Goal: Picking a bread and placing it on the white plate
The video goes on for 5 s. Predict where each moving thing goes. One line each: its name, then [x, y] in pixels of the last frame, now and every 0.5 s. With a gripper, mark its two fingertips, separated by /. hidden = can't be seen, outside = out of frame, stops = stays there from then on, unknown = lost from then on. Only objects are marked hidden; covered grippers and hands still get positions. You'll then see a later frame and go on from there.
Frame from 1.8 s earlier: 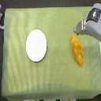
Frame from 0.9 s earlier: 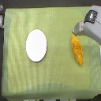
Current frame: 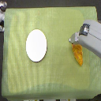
golden bread loaf: [77, 50] [77, 50] [77, 49] [77, 48] [77, 47] [78, 46] [78, 45] [79, 45] [77, 44] [68, 40] [60, 35]
grey robot gripper: [72, 43]/[84, 45] [72, 43]/[83, 45] [73, 43]/[83, 44] [73, 41]/[82, 42] [74, 40]/[81, 40] [75, 39]/[80, 40] [76, 39]/[80, 39] [77, 39]/[81, 39] [75, 38]/[79, 38] [67, 33]/[70, 33] [58, 28]/[62, 29]

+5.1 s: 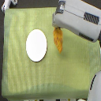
golden bread loaf: [58, 34] [51, 36] [43, 38] [41, 39] [39, 40] [37, 41] stops
grey robot gripper: [56, 27]/[60, 28] [49, 29]/[52, 30] [41, 31]/[45, 31] [38, 32]/[42, 33] [37, 33]/[40, 34] [35, 35]/[39, 35] [32, 35]/[41, 36] [30, 31]/[41, 33] [29, 27]/[42, 29] [40, 29]/[54, 30] [52, 30]/[65, 32]

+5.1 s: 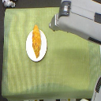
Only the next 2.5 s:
grey robot gripper: [54, 30]/[68, 32] [70, 38]/[83, 39] [80, 39]/[93, 40] [81, 36]/[95, 37] [81, 35]/[94, 36] [80, 34]/[94, 35]

